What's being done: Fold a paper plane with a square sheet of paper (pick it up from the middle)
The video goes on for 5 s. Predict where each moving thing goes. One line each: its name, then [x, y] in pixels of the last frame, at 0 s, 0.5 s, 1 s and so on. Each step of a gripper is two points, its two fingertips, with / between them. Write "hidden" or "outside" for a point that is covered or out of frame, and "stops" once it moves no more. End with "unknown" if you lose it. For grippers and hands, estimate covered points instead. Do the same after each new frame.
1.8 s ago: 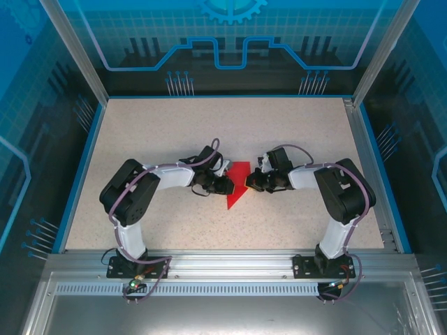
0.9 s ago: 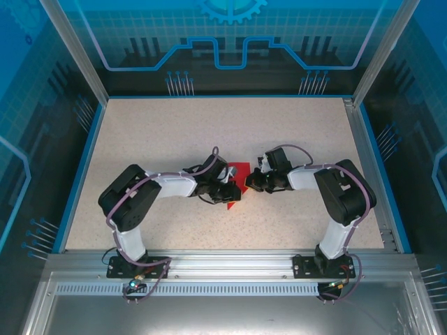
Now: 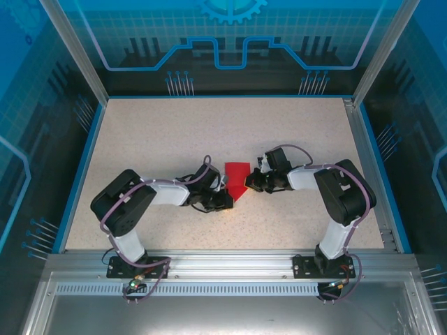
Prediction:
robot's left gripper: [231, 207]/[233, 207] [225, 206]/[227, 206] [233, 199]/[234, 199] [231, 200]/[232, 200] [231, 200]/[232, 200] [231, 200]/[232, 200] [228, 202]/[230, 201] [226, 189]/[230, 189] [223, 191]/[226, 191] [222, 192]/[226, 192] [219, 190]/[227, 190]
robot's right gripper: [246, 185]/[246, 185] [246, 185]/[246, 185] [246, 185]/[246, 185] [240, 186]/[240, 186] [239, 193]/[239, 193] [251, 181]/[251, 181] [254, 177]/[255, 178] [251, 184]/[256, 187] [245, 187]/[251, 190] [239, 181]/[244, 184] [235, 176]/[240, 179]

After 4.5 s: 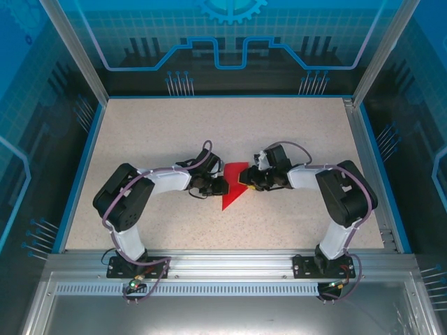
robot's left gripper: [222, 192]/[226, 192] [219, 190]/[227, 190] [219, 195]/[229, 195] [219, 195]/[231, 195] [220, 196]/[232, 197] [219, 196]/[232, 198] [219, 197]/[232, 200] [221, 198]/[229, 200] [222, 198]/[227, 199] [227, 197]/[230, 198] [224, 196]/[227, 196]
robot's right gripper: [239, 181]/[244, 184] [235, 176]/[240, 178] [238, 173]/[239, 174] [240, 175]/[240, 175] [241, 174]/[242, 175] [237, 173]/[240, 175] [235, 170]/[239, 172] [235, 171]/[238, 173] [236, 172]/[239, 175] [246, 165]/[255, 169] [249, 177]/[256, 179]

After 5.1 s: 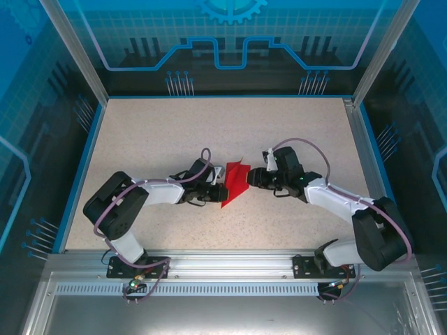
robot's right gripper: [247, 178]/[253, 179] [238, 187]/[241, 187] [234, 183]/[235, 183] [231, 181]/[232, 181] [230, 180]/[231, 181] [230, 181]/[231, 181] [228, 181]/[229, 182] [228, 181]/[229, 181] [226, 180]/[227, 181] [228, 181]/[229, 182] [225, 177]/[227, 177]

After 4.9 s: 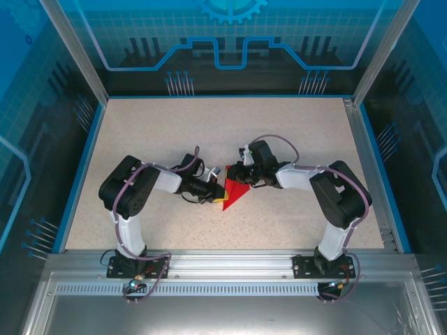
robot's left gripper: [227, 199]/[228, 199] [227, 199]/[228, 199] [227, 199]/[227, 199] [226, 199]/[229, 198] [226, 200]/[227, 200] [226, 202]/[226, 201] [226, 203]/[227, 202] [226, 205]/[226, 205] [225, 206]/[226, 206] [224, 209]/[226, 208] [223, 210]/[224, 210]
robot's right gripper: [226, 176]/[228, 176] [226, 179]/[228, 180] [227, 182]/[229, 183] stops

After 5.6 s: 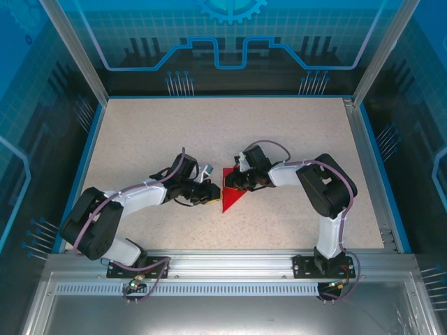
robot's left gripper: [220, 198]/[222, 198] [230, 197]/[232, 196] [229, 203]/[230, 202] [226, 209]/[227, 209] [219, 216]/[221, 215] [230, 202]/[233, 201] [225, 208]/[227, 207] [219, 215]/[221, 214] [225, 199]/[227, 199] stops

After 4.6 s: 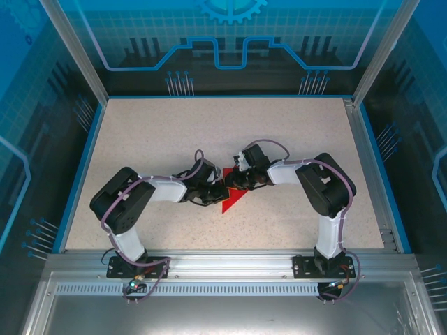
robot's left gripper: [228, 197]/[228, 197] [226, 197]/[226, 197] [226, 197]/[226, 197] [226, 197]/[226, 197] [226, 197]/[226, 197] [226, 197]/[226, 197] [226, 197]/[226, 197] [223, 198]/[224, 198] [228, 185]/[231, 184] [230, 193]/[233, 191] [224, 198]/[226, 197]
robot's right gripper: [225, 185]/[227, 186] [230, 178]/[232, 178] [228, 187]/[229, 187] [233, 179]/[234, 179] [239, 169]/[240, 169] [247, 158]/[249, 159] [232, 169]/[232, 169] [233, 179]/[233, 179] stops

